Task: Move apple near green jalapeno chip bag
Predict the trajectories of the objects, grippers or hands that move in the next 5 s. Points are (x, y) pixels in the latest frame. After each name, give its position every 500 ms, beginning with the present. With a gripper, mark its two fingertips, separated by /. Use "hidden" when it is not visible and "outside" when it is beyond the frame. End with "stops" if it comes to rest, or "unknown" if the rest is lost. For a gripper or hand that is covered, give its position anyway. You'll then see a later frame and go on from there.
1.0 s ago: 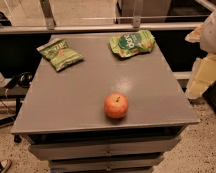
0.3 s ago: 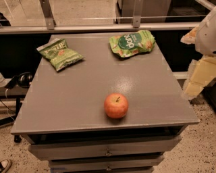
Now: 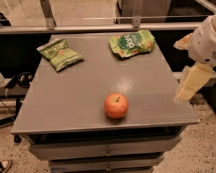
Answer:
red apple: (116, 106) (116, 106) (116, 106) (116, 106) (116, 106) (116, 106) (116, 106) (116, 104) (117, 101) (120, 98) (123, 90)
robot gripper: (176, 102)/(174, 46) (161, 108)/(161, 54) (149, 113)/(150, 61) (137, 117)/(140, 67) (126, 122)/(131, 74) (117, 125)/(124, 76) (113, 124)/(121, 80) (111, 120)/(119, 85) (112, 113)/(119, 88) (114, 111)/(121, 85) (117, 103)/(124, 76)

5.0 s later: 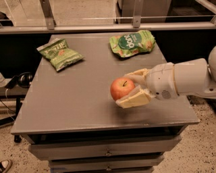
red apple: (123, 90) (120, 88) (110, 82) (101, 72) (94, 62) (88, 56) (83, 54) (83, 54) (84, 52) (85, 54) (85, 54)
green jalapeno chip bag: (60, 54) (60, 54) (60, 54) (60, 54) (60, 54) (59, 54) (55, 55) (53, 55) stops
robot gripper: (117, 103)/(124, 76) (113, 100)/(121, 75) (104, 94)/(112, 71) (96, 82)/(103, 61) (89, 71)/(97, 52) (83, 65)/(90, 47) (78, 63)/(85, 46) (78, 62)/(85, 45) (78, 60)/(86, 44) (78, 67)/(89, 41) (80, 72)/(93, 40)

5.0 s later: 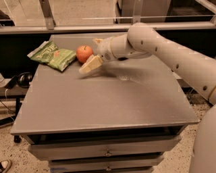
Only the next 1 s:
robot gripper: (80, 72)/(93, 40) (93, 73)/(108, 41) (106, 75)/(123, 42)

